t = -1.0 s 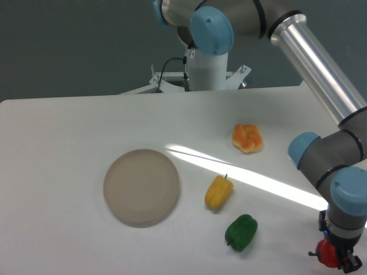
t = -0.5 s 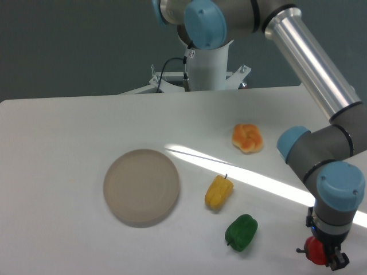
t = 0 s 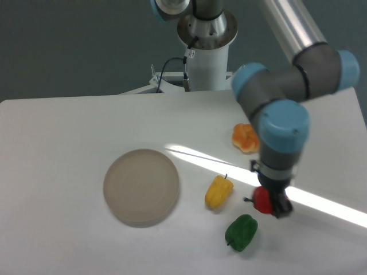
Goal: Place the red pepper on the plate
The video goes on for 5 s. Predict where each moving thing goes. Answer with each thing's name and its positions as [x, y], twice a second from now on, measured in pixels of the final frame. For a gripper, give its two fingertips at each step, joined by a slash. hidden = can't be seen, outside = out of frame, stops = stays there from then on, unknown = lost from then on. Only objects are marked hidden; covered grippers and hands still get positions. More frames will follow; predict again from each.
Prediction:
red pepper: [266, 201] [179, 165] [151, 176] [143, 184] [139, 188] [139, 188] [140, 188] stops
gripper: [276, 209]/[269, 194] [187, 171]/[181, 158] [156, 185]/[149, 174] [143, 195]/[138, 183] [143, 195]/[138, 183] [144, 196]/[139, 184] [145, 196]/[140, 184] [145, 196]/[140, 184] [145, 198]/[140, 184] [147, 201]/[138, 179] [149, 202]/[138, 176]

